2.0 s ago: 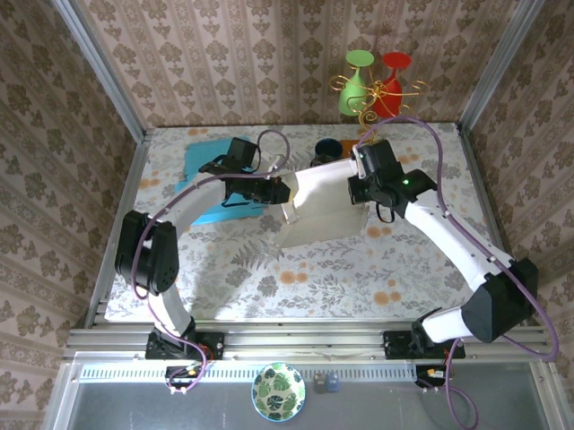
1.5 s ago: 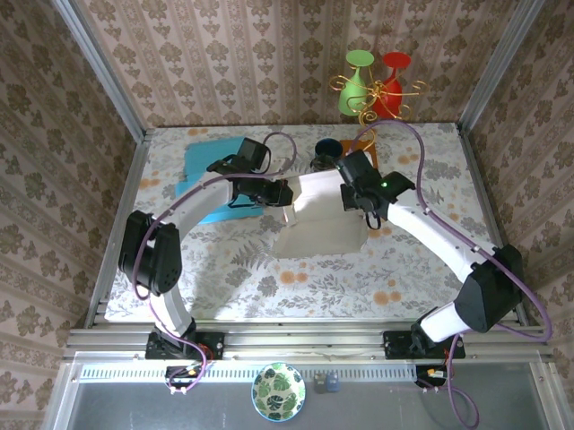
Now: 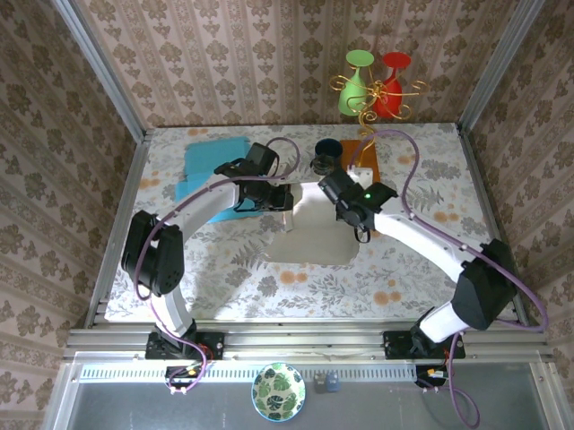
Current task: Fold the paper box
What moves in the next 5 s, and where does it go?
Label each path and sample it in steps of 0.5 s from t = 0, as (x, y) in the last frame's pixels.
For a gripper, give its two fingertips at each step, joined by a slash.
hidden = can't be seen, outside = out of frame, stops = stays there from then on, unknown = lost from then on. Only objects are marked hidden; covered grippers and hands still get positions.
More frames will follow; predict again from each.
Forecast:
white paper box: (317, 224) (331, 219) (330, 225) (326, 233) (322, 241) (317, 244) (315, 243) (313, 244) stops
robot's left gripper: (290, 207)/(291, 207) (291, 205)/(292, 205) (292, 205)/(293, 205) (292, 206)/(293, 206) (289, 222)/(290, 222) (290, 226)/(292, 226) (285, 226)/(289, 227) (281, 227)/(286, 227) (282, 228)/(283, 228) (279, 229)/(280, 229) (274, 227)/(285, 228)
robot's right gripper: (358, 205)/(359, 205) (360, 198)/(374, 200) (360, 197)/(374, 198) (360, 193)/(360, 193) (357, 217)/(358, 217) (357, 225)/(357, 225) (354, 226)/(355, 226) stops

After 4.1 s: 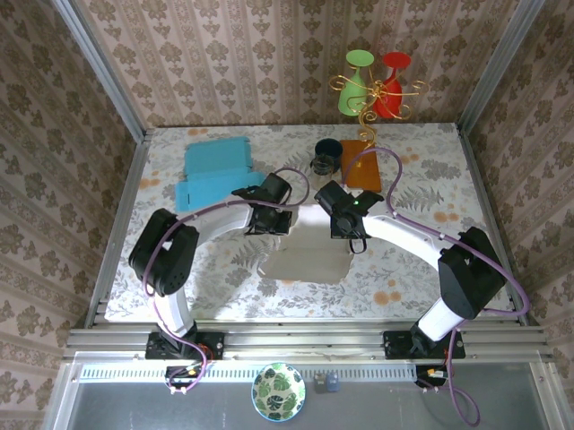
white paper box: (310, 245) (308, 246) (310, 246) (313, 246) (315, 246) (314, 246) (314, 246) (319, 247) (325, 246) (345, 239) (354, 238)
robot's left gripper: (281, 228)/(282, 228) (279, 228)/(280, 229) (273, 227)/(285, 228) (282, 223)/(292, 224) (280, 226)/(286, 227) (283, 227)/(287, 227) (285, 228)/(285, 228) (281, 225)/(292, 227) (287, 212)/(301, 212) (269, 197)/(282, 196) (273, 228)/(284, 228)
robot's right gripper: (351, 227)/(352, 228) (349, 229)/(350, 229) (353, 230)/(354, 230) (355, 230)/(356, 230) (355, 230)/(356, 230) (355, 231)/(356, 231) (355, 232)/(355, 233) (359, 237)/(360, 237) (364, 243)/(365, 243) (384, 258)/(385, 259) (379, 272)/(379, 272)

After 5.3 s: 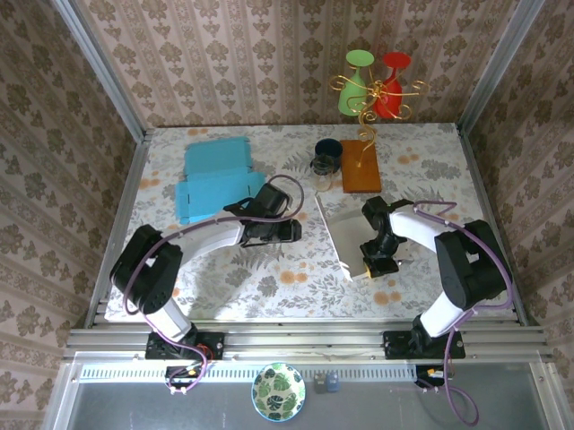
white paper box: (352, 240) (351, 240) (351, 240) (351, 240) (346, 241) (339, 240) (336, 234) stops
robot's left gripper: (289, 235)/(298, 234) (298, 234)/(307, 233) (305, 228)/(314, 227) (297, 227)/(305, 226) (283, 224)/(292, 223) (270, 231)/(280, 231) (265, 236)/(275, 236) (268, 233)/(280, 234) (284, 210)/(296, 215) (290, 213)/(299, 217) (297, 210)/(302, 212)
robot's right gripper: (371, 275)/(371, 275) (360, 269)/(365, 280) (339, 217)/(356, 227) (311, 222)/(327, 224) (320, 213)/(321, 213) (340, 203)/(341, 203) (344, 196)/(344, 198) (348, 171)/(357, 184) (384, 202)/(403, 205) (373, 208)/(387, 207) (372, 204)/(381, 203)

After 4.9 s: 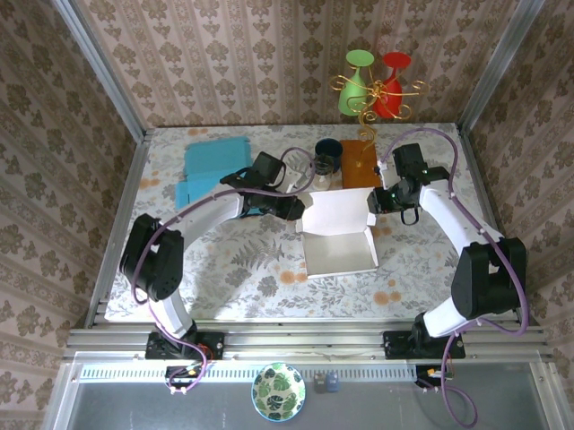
white paper box: (338, 233) (340, 226) (340, 224) (316, 231) (311, 233) (312, 227) (312, 220) (313, 219) (314, 223) (316, 225) (323, 229)
robot's left gripper: (296, 210)/(302, 212) (299, 210)/(300, 211) (300, 207)/(300, 207) (278, 208)/(278, 208) (276, 208)/(276, 208) (275, 206)/(276, 206) (278, 198)/(278, 198) (279, 190)/(279, 190) (285, 200)/(285, 200) (285, 210)/(285, 210) (289, 218)/(289, 218)
robot's right gripper: (372, 206)/(382, 204) (372, 202)/(376, 202) (374, 198)/(382, 197) (364, 199)/(377, 197) (350, 211)/(363, 207) (347, 212)/(351, 210) (348, 196)/(348, 196) (346, 192)/(346, 192) (350, 203)/(351, 203) (350, 212)/(350, 212) (346, 216)/(365, 219)

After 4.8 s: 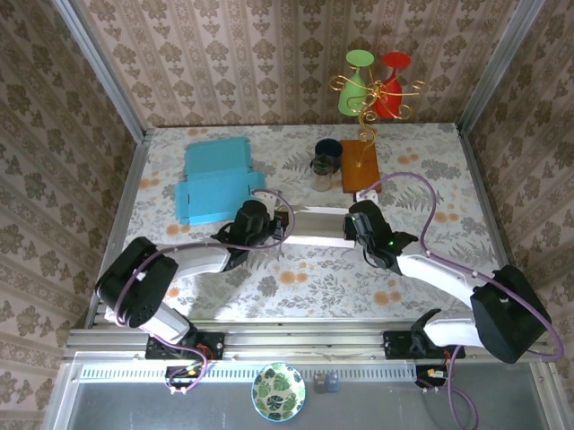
white paper box: (320, 227) (327, 233) (332, 237) (334, 237) (333, 236) (331, 234) stops
robot's left gripper: (286, 213)/(287, 213) (291, 222)/(291, 222) (293, 226)/(294, 226) (295, 226)/(296, 226) (293, 227)/(298, 229) (280, 236)/(295, 241) (280, 222)/(292, 217) (291, 235)/(302, 229) (295, 237)/(303, 233) (295, 238)/(301, 236) (293, 237)/(299, 236)
robot's right gripper: (350, 216)/(355, 216) (364, 219)/(378, 235) (357, 212)/(360, 232) (345, 210)/(346, 219) (344, 218)/(344, 219) (345, 228)/(345, 228) (345, 233)/(345, 234) (344, 234)/(345, 235) (346, 239)/(347, 240) (349, 237)/(356, 251) (369, 217)/(384, 225)

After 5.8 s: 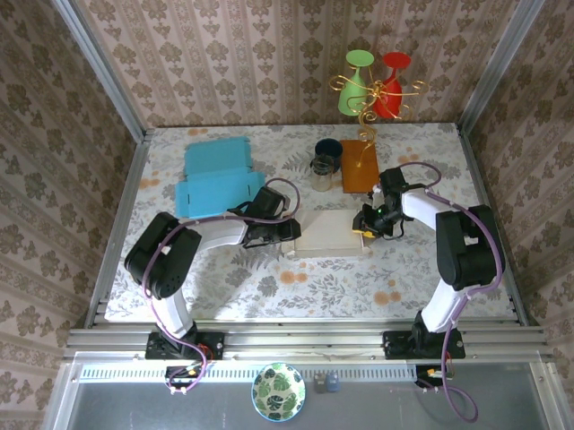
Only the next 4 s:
white paper box: (327, 233) (327, 233) (327, 233) (326, 233) (323, 230) (320, 226) (320, 222) (323, 228) (330, 234)
robot's left gripper: (293, 234)/(298, 233) (293, 234)/(298, 233) (295, 233)/(296, 233) (294, 233)/(294, 233) (290, 232)/(290, 232) (283, 231)/(288, 230) (291, 224)/(303, 239) (286, 224)/(296, 250) (293, 228)/(298, 244)
robot's right gripper: (354, 230)/(360, 233) (354, 231)/(360, 233) (353, 231)/(362, 234) (348, 224)/(366, 233) (339, 224)/(352, 234) (336, 221)/(342, 228) (338, 213)/(342, 221) (338, 223)/(341, 232) (341, 229)/(344, 240)

